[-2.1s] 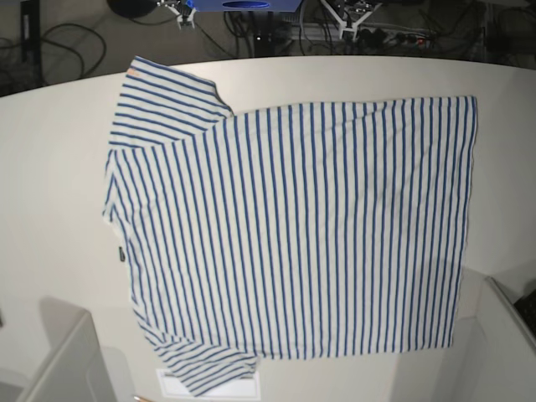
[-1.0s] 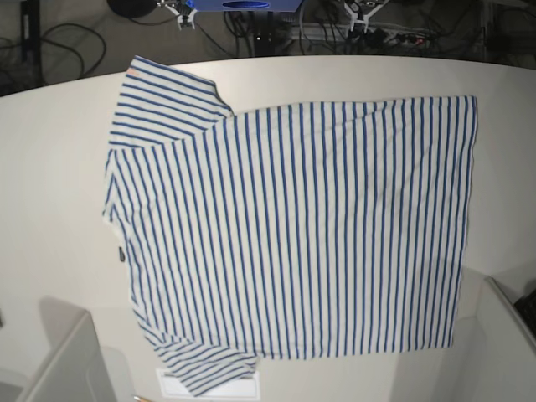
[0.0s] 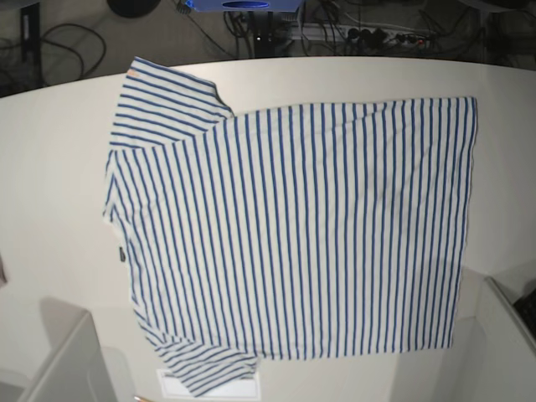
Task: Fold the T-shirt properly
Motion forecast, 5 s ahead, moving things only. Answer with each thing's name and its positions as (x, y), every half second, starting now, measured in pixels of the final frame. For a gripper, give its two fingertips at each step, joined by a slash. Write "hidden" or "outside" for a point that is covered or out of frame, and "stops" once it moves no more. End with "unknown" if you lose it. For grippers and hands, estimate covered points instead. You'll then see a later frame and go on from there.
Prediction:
blue and white striped T-shirt: (285, 226) (285, 226) (285, 226) (285, 226) (285, 226) (285, 226) (285, 226) (285, 226) (285, 225) (286, 215) (286, 206)
robot's left gripper: outside (429, 6)/(429, 6) (442, 51)/(442, 51) (480, 83)/(460, 85) (517, 97)/(488, 99) (507, 81)/(482, 86) (496, 85)/(474, 94) (471, 108)/(449, 115) (457, 119)/(455, 120) (466, 102)/(465, 102) (474, 113)/(473, 113)
robot's right gripper: outside (113, 7)/(113, 7) (93, 103)/(93, 103) (98, 148)/(70, 134) (117, 132)/(97, 115) (134, 123)/(117, 111) (134, 113)/(133, 113) (134, 113)/(133, 113) (133, 113)/(133, 113) (126, 95)/(126, 95) (118, 105)/(117, 105)

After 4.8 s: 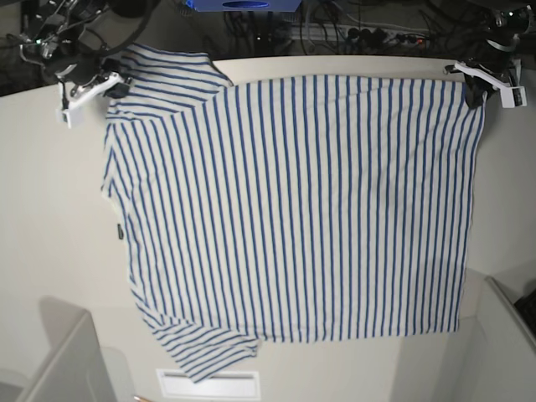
blue and white striped T-shirt: (286, 204) (286, 209) (288, 223) (292, 240) (292, 248) (291, 255) stops
robot's left gripper: (472, 107)/(471, 107) (475, 127)/(473, 127) (481, 155)/(480, 155) (488, 168)/(487, 168) (491, 180)/(490, 180) (476, 196)/(475, 197) (471, 205)/(470, 205) (467, 210)/(466, 211) (483, 214)/(460, 220) (516, 184)/(489, 200) (500, 147)/(477, 163)
robot's right gripper: (119, 98)/(119, 98) (119, 130)/(119, 130) (118, 163)/(117, 163) (136, 197)/(136, 197) (140, 219)/(139, 218) (130, 241)/(130, 240) (153, 252)/(153, 252) (149, 252)/(148, 251) (148, 265)/(138, 257) (90, 244)/(82, 232) (129, 186)/(124, 172)

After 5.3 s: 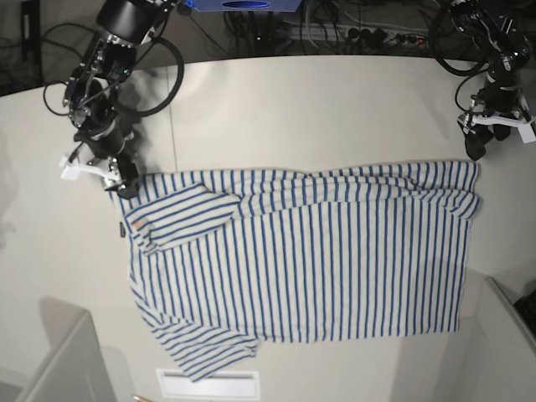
blue and white striped T-shirt: (292, 255) (292, 255) (293, 256) (295, 261) (297, 266) (293, 234) (291, 206) (291, 190) (290, 177) stops
robot's left gripper: (497, 143)/(474, 160) (485, 147)/(466, 165) (479, 162)/(464, 182) (467, 170)/(467, 170) (491, 194)/(491, 194) (491, 160)/(490, 161) (485, 118)/(483, 119) (486, 102)/(485, 103) (483, 89)/(482, 89) (483, 88)/(482, 89) (523, 69)/(503, 84)
robot's right gripper: (124, 191)/(119, 169) (124, 197)/(120, 176) (124, 197)/(120, 176) (124, 185)/(124, 184) (107, 213)/(107, 212) (100, 181)/(100, 180) (97, 134)/(97, 133) (101, 112)/(100, 111) (100, 103)/(100, 102) (100, 100)/(100, 100) (90, 118)/(83, 98)

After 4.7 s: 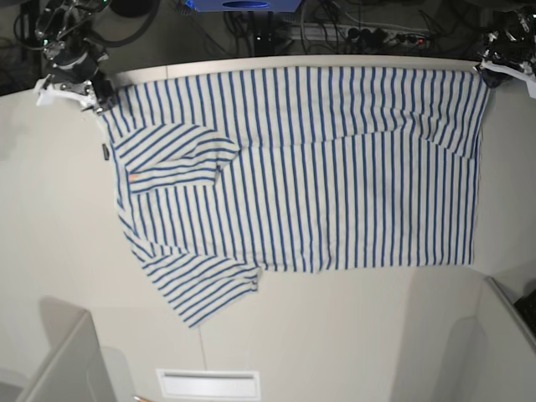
robot's left gripper: (499, 80)/(487, 86) outside/(531, 100) (512, 158)/(511, 158) (515, 162)/(514, 162) (520, 154)/(520, 154) (519, 157)/(519, 157) (530, 217)/(496, 232) (504, 245)/(472, 260) (483, 251)/(451, 266) (477, 253)/(451, 265) (462, 254)/(461, 255)
robot's right gripper: (98, 109)/(93, 89) (80, 139)/(74, 119) (88, 230)/(78, 211) (128, 281)/(113, 267) (149, 275)/(132, 267) (150, 270)/(144, 267) (149, 268)/(148, 268) (148, 269)/(147, 268) (148, 269)/(147, 268) (148, 269)/(146, 268) (144, 272)/(143, 271)

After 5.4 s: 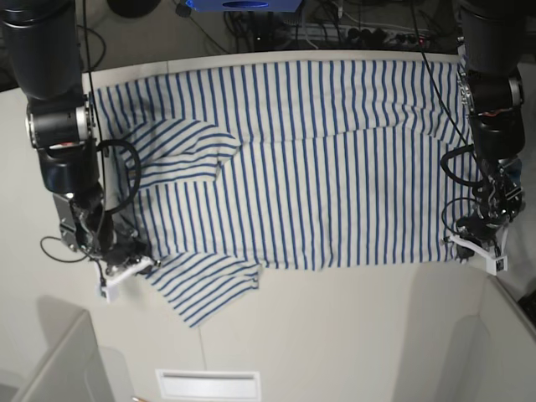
blue and white striped T-shirt: (290, 171) (289, 171) (289, 170) (289, 169) (289, 168) (288, 165) (285, 160) (284, 154) (283, 148) (282, 149) (287, 153)
robot's left gripper: (462, 257)/(461, 257) (476, 260)/(474, 260) (479, 247)/(478, 248) (494, 238)/(492, 238) (496, 242)/(495, 243) (495, 237)/(493, 237) (492, 222)/(490, 222) (504, 209)/(503, 209) (510, 194)/(509, 194) (495, 198)/(493, 198) (492, 222)/(490, 222)
robot's right gripper: (145, 274)/(143, 273) (147, 278)/(146, 278) (148, 278)/(147, 278) (141, 278)/(140, 278) (140, 280)/(139, 279) (131, 275)/(130, 275) (126, 260)/(125, 260) (123, 255)/(122, 255) (130, 241)/(129, 241) (121, 251)/(120, 251) (107, 257)/(106, 257)

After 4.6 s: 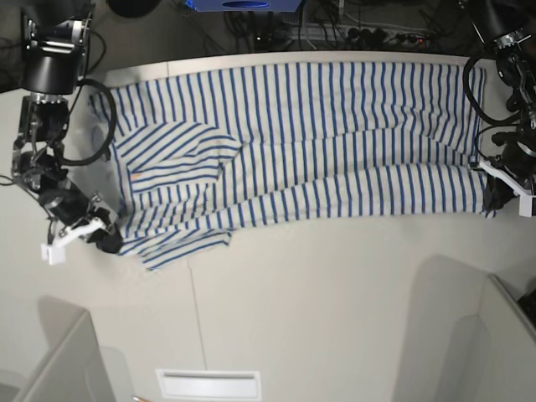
blue and white striped T-shirt: (281, 149) (286, 152) (281, 145) (280, 144) (280, 140) (280, 133) (280, 127) (279, 123) (277, 122) stops
robot's left gripper: (489, 207)/(488, 207) (496, 220)/(494, 220) (492, 196)/(490, 196) (490, 191)/(488, 191) (489, 189)/(487, 188) (501, 174)/(499, 174) (508, 160)/(506, 160) (498, 126)/(496, 125) (500, 114)/(498, 114) (485, 110)/(483, 110) (520, 132)/(484, 127)
robot's right gripper: (112, 255)/(111, 254) (107, 255)/(106, 255) (113, 232)/(112, 231) (118, 232)/(117, 231) (100, 223)/(99, 223) (104, 215)/(103, 215) (94, 196)/(93, 195) (106, 164)/(105, 163) (96, 151)/(95, 150) (96, 156)/(95, 156) (98, 179)/(88, 176)

